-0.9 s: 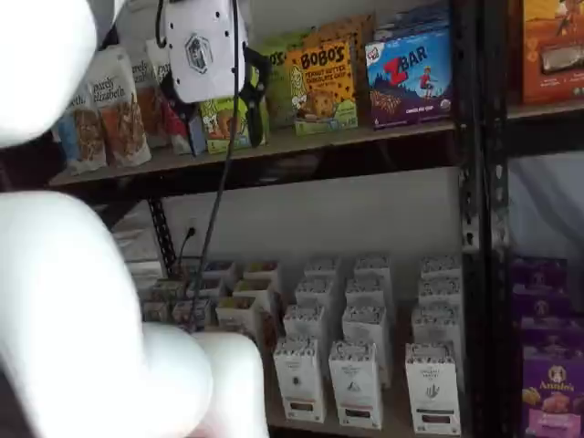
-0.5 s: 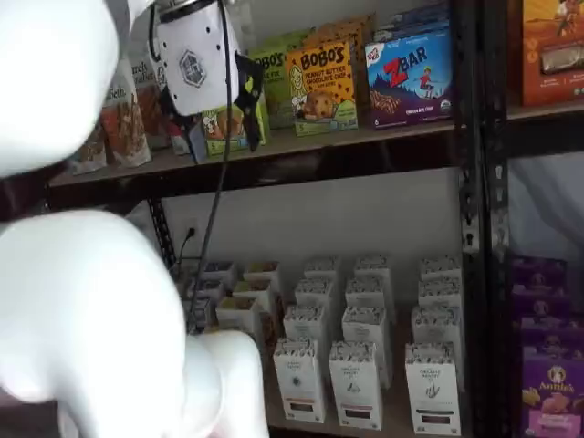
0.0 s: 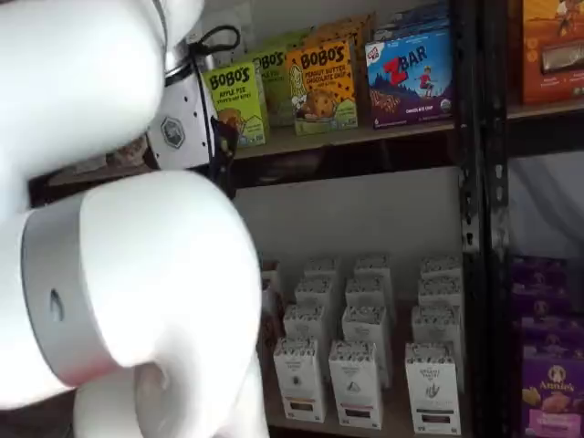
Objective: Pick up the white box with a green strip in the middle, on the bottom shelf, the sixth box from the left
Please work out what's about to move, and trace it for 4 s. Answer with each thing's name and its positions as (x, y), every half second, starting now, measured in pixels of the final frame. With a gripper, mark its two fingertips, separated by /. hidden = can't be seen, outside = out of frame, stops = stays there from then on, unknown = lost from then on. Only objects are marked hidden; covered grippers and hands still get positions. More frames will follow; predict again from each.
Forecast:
gripper: (183, 205)/(227, 196) (186, 242)/(227, 234) (209, 264)/(249, 257) (236, 281)/(276, 274) (258, 302)/(299, 295) (280, 326)/(320, 321) (304, 357)/(344, 354) (325, 369)/(364, 367) (336, 371)/(374, 371)

